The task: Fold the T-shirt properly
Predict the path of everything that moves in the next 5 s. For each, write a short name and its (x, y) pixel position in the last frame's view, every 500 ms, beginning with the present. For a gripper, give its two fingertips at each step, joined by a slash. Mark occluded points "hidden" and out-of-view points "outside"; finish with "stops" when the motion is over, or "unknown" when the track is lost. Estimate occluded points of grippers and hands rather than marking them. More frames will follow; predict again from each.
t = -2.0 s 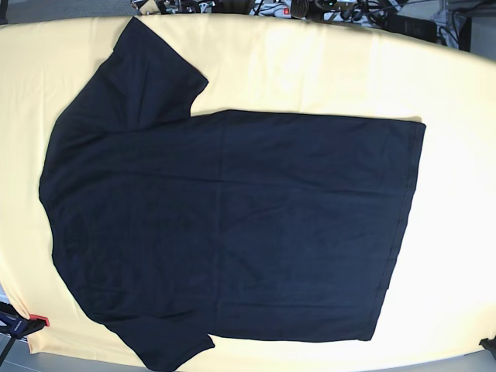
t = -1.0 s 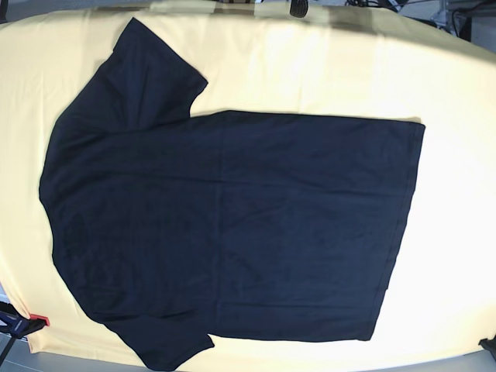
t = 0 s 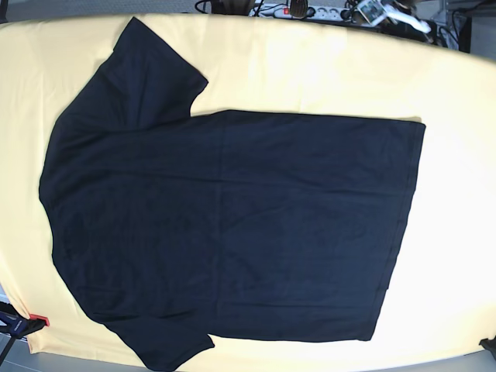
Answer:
robot's left gripper: (351, 16)/(351, 16) (385, 78)/(384, 77) (405, 134)/(400, 112) (385, 150)/(383, 123) (375, 145)/(375, 138) (371, 145)/(371, 143) (376, 150)/(377, 148) (376, 150)/(376, 148) (375, 149)/(375, 147) (375, 150)/(375, 147) (382, 135)/(382, 133)
robot's right gripper: outside (97, 48)/(96, 49) (102, 85)/(100, 86) (104, 84)/(103, 85) (104, 84)/(102, 85) (104, 84)/(102, 85) (105, 91)/(99, 96) (84, 123)/(70, 134) (80, 121)/(66, 132) (76, 125)/(75, 126) (73, 121)/(72, 123)

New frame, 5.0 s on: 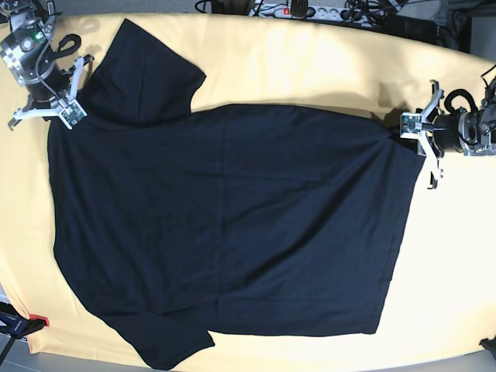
dark navy T-shirt: (217, 208) (213, 184) (209, 160) (206, 164) (202, 172) (201, 178) (201, 182) (201, 186) stops
robot's left gripper: (382, 135)/(382, 133) (379, 121)/(379, 119) (385, 58)/(386, 56) (390, 59)/(391, 57) (366, 133)/(366, 131) (362, 158)/(361, 156) (361, 180)/(361, 178) (366, 194)/(366, 192) (386, 250)/(367, 217) (386, 218)/(374, 183) (379, 213)/(368, 177)
robot's right gripper: (73, 121)/(72, 123) (56, 93)/(55, 95) (57, 47)/(55, 48) (46, 60)/(45, 61) (43, 112)/(41, 113) (61, 133)/(60, 134) (64, 152)/(62, 153) (59, 154)/(57, 155) (43, 182)/(19, 190) (120, 119)/(102, 139) (140, 64)/(121, 84)

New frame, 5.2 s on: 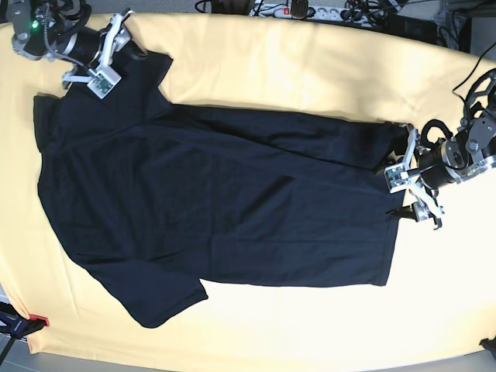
dark navy T-shirt: (201, 187) (203, 190) (205, 195) (208, 198) stops
robot's left gripper: (379, 213)/(368, 178) (379, 213)/(368, 178) (379, 213)/(367, 178) (377, 213)/(366, 177) (378, 213)/(367, 177) (378, 213)/(367, 177) (381, 221)/(368, 186) (360, 169)/(358, 141) (363, 146)/(367, 115) (381, 146)/(385, 116) (391, 171)/(393, 142)
robot's right gripper: (148, 57)/(130, 76) (152, 59)/(148, 63) (123, 91)/(121, 93) (115, 137)/(113, 138) (121, 166)/(120, 168) (125, 200)/(124, 202) (104, 226)/(78, 243) (122, 161)/(101, 187) (130, 108)/(110, 133) stops

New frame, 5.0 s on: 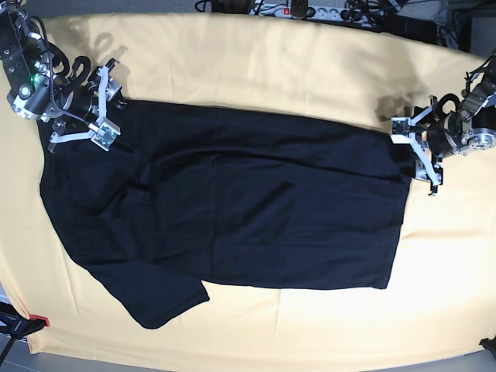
dark navy T-shirt: (209, 201) (209, 201) (209, 200) (208, 200) (208, 200) (207, 199) (207, 200) (207, 195) (200, 182) (192, 158) (189, 137)
robot's left gripper: (391, 171)/(393, 142) (391, 174)/(390, 156) (391, 166)/(390, 163) (391, 166)/(390, 163) (390, 166)/(390, 163) (390, 166)/(390, 163) (390, 166)/(390, 163) (380, 143)/(381, 140) (382, 123)/(383, 120) (379, 104)/(380, 101) (376, 71)/(376, 68)
robot's right gripper: (128, 107)/(108, 132) (125, 109)/(105, 134) (112, 112)/(93, 138) (89, 97)/(73, 124) (77, 94)/(61, 120) (66, 92)/(51, 118) (56, 114)/(47, 126) (58, 107)/(56, 109) (40, 90)/(39, 92) (29, 62)/(27, 64) (21, 36)/(20, 38)

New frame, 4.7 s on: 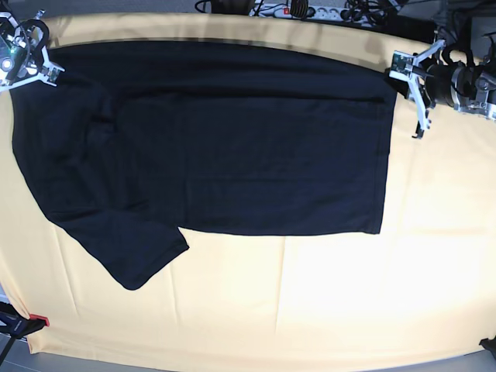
dark navy T-shirt: (190, 146) (188, 131) (188, 127) stops
robot's left gripper: (379, 81)/(379, 78) (373, 54)/(374, 51) (374, 66)/(382, 33) (378, 68)/(386, 36) (384, 116)/(384, 82) (437, 244)/(411, 225) (424, 226)/(397, 225) (402, 207)/(377, 206) (371, 212)/(346, 211) (341, 202)/(319, 197) (338, 211)/(337, 211)
robot's right gripper: (25, 49)/(24, 51) (21, 34)/(19, 36) (30, 37)/(22, 52) (3, 78)/outside outside (1, 90)/outside (5, 86)/outside (4, 88)/outside (0, 91)/outside outside (3, 158)/outside

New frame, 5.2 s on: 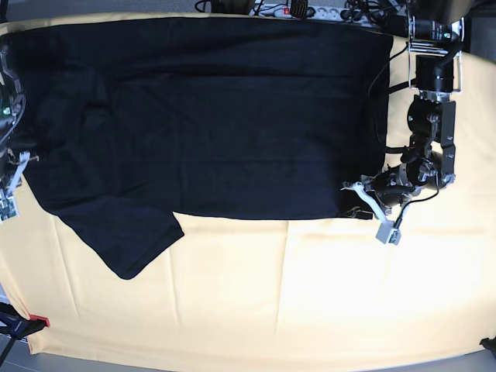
dark navy T-shirt: (187, 126) (187, 126) (187, 126) (187, 126) (187, 126) (188, 127) (189, 133) (189, 149) (195, 169) (197, 179) (197, 177)
robot's left gripper: (338, 211)/(337, 211) (339, 212)/(338, 212) (339, 213)/(339, 212) (339, 213)/(339, 212) (339, 213)/(339, 212) (339, 213)/(339, 213) (338, 213)/(337, 212) (342, 243)/(341, 243) (352, 264)/(351, 264) (350, 283)/(350, 283) (352, 264)/(352, 264)
robot's right gripper: (4, 198)/outside (37, 232)/(20, 228) (48, 210)/(36, 204) (51, 202)/(38, 197) (50, 202)/(34, 197) (64, 203)/(48, 198) (68, 202)/(65, 200) (44, 236)/(42, 234) (58, 244)/(56, 244) (54, 263)/(52, 263) (60, 242)/(58, 241)

